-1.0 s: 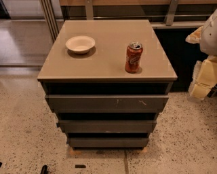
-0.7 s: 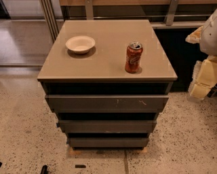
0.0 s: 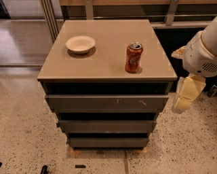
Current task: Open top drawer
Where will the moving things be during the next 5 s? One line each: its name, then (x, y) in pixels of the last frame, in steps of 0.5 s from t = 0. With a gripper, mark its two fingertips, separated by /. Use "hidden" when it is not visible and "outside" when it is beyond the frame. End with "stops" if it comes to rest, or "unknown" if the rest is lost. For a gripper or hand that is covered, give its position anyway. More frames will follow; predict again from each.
robot gripper: (172, 55)/(177, 111) (161, 66)/(165, 119) (156, 75)/(161, 125) (149, 84)/(153, 131) (143, 88)/(146, 131) (143, 88)/(145, 131) (140, 88)/(142, 128) (137, 87)/(139, 125) (134, 90)/(136, 125) stops

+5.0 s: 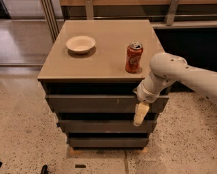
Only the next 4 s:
gray drawer: (107, 103) (107, 103) (107, 104) (107, 107) (107, 109) stops
robot gripper: (133, 91)/(137, 125) (134, 93)/(138, 127) (134, 95)/(140, 130) (136, 99)/(145, 130) (139, 102)/(150, 131) (140, 103)/(153, 132) (140, 102)/(151, 132) (140, 103)/(150, 132) (142, 105)/(151, 135)

